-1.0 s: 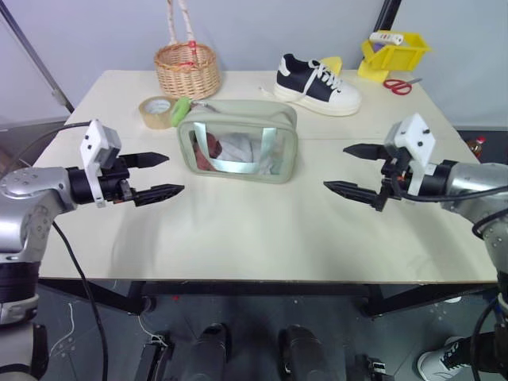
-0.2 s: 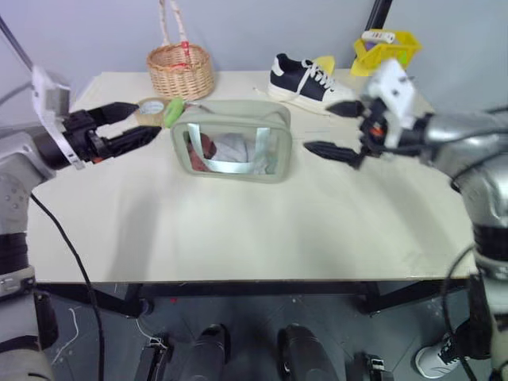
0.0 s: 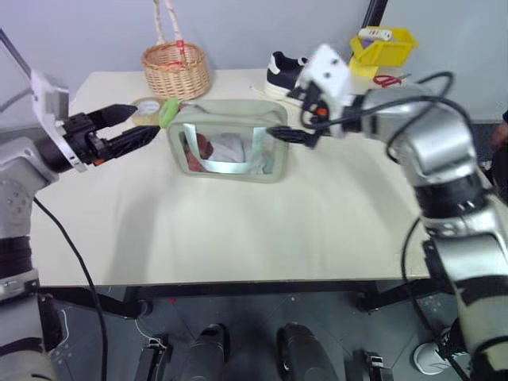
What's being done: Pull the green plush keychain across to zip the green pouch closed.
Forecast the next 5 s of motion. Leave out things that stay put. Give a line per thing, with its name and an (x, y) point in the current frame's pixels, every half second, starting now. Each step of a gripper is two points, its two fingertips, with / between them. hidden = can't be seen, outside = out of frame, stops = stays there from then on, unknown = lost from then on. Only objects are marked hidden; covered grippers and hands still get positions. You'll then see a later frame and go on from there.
green zippered pouch: (227, 141) (229, 141) (234, 151) (241, 177) (243, 182) stops
green plush keychain: (170, 112) (171, 112) (172, 111) (174, 148) (174, 156) (174, 154) (174, 149) (178, 134) (181, 100) (224, 141) (230, 138)
left gripper: (138, 108)/(161, 128) (140, 121)/(163, 141) (142, 124)/(164, 144) (147, 120)/(170, 142) (152, 126)/(173, 149) (157, 138)/(175, 161) (161, 146)/(176, 158) (172, 143)/(177, 145) (171, 110)/(175, 112) (213, 146)/(221, 155) (173, 161)/(183, 178)
right gripper: (286, 95)/(265, 130) (226, 120)/(225, 141) (238, 121)/(233, 133) (245, 158)/(239, 170) (261, 164)/(255, 178) (286, 164)/(278, 176) (300, 164)/(292, 176) (300, 166)/(291, 178) stops

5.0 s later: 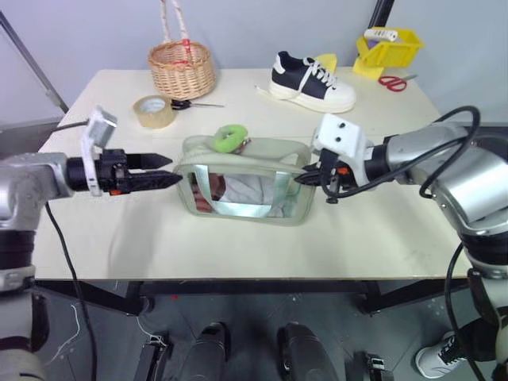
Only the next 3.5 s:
green zippered pouch: (245, 180) (250, 182) (256, 183) (258, 185) (265, 187) (259, 184) (254, 183) (253, 183)
green plush keychain: (230, 138) (235, 137) (240, 137) (269, 150) (337, 185) (353, 187) (344, 192) (335, 195)
left gripper: (173, 161)/(183, 178) (186, 169)/(195, 178) (195, 171)/(202, 175) (197, 172)/(204, 176) (202, 173)/(209, 177) (194, 171)/(202, 175) (191, 170)/(198, 175) (190, 168)/(200, 177)
right gripper: (302, 167)/(294, 179) (274, 145)/(264, 166) (239, 116)/(227, 149) (269, 144)/(264, 154) (335, 181)/(331, 188) (352, 183)/(347, 190) (346, 171)/(337, 192) (364, 149)/(340, 174)

